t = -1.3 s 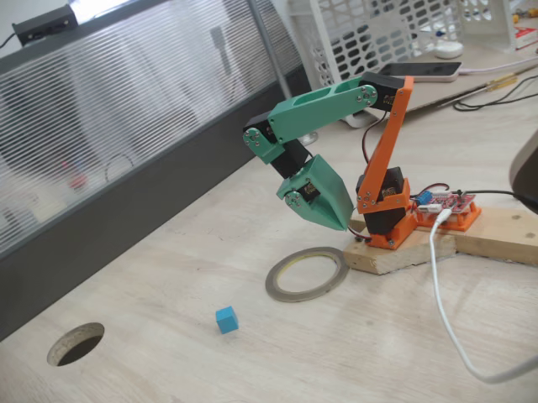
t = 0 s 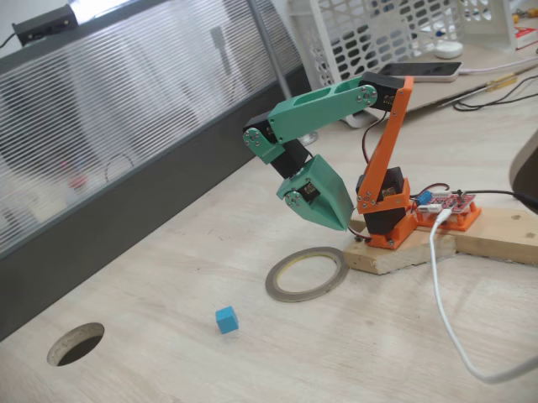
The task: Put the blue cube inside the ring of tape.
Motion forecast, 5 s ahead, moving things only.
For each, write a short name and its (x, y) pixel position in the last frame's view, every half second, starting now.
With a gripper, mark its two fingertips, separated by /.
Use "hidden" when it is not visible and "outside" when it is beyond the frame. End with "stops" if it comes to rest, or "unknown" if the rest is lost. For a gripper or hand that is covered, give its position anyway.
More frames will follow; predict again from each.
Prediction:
green robot gripper: (344, 230)/(347, 228) (335, 227)/(339, 226) (327, 225)/(330, 224) (310, 217)/(313, 216) (285, 205)/(288, 204) (283, 221)/(286, 220) (273, 250)/(276, 249) (252, 273)/(256, 272) (225, 288)/(229, 287) (207, 298)/(214, 296) (201, 301)/(217, 295)

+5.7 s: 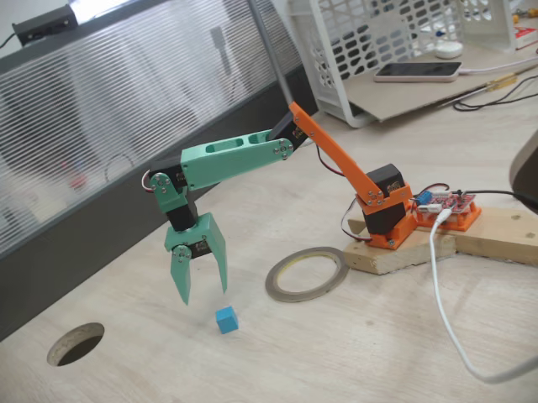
green robot gripper: (187, 306)/(225, 293) (185, 306)/(225, 293) (190, 314)/(230, 301) (196, 324)/(235, 311) (200, 332)/(240, 318) (203, 338)/(243, 324) (201, 339)/(241, 325) (199, 340)/(239, 326) (198, 340)/(239, 327) (202, 335)/(238, 324) (209, 328)/(236, 320)

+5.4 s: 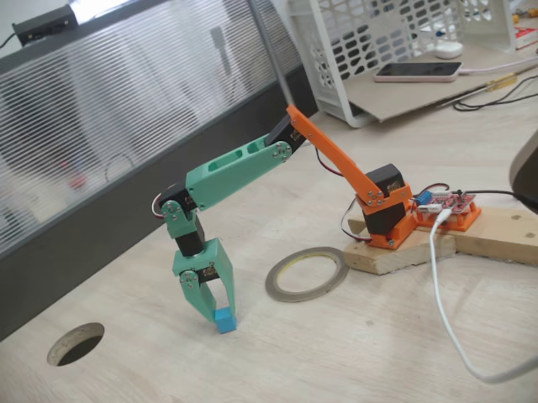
blue cube: (225, 320) (225, 320) (219, 276) (222, 255) (250, 251) (281, 254) (305, 259) stops
green robot gripper: (214, 322)/(235, 317) (214, 322)/(235, 317) (209, 277)/(227, 272) (212, 256)/(227, 251) (239, 251)/(255, 247) (269, 255)/(287, 250) (294, 260)/(310, 254) (294, 260)/(311, 254) (292, 261)/(312, 255) (291, 262)/(312, 255) (290, 257)/(308, 252)

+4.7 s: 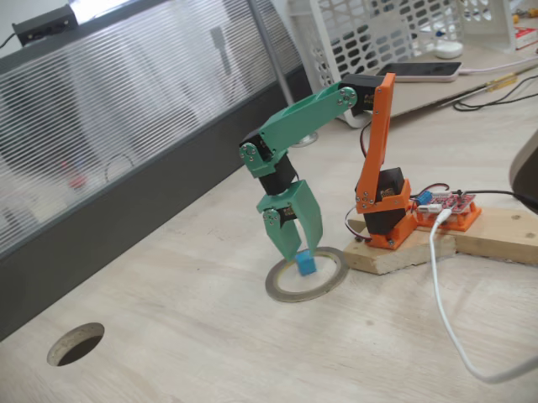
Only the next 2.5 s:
green robot gripper: (290, 262)/(313, 255) (289, 254)/(305, 249) (289, 246)/(297, 244) (288, 241)/(292, 240) stops

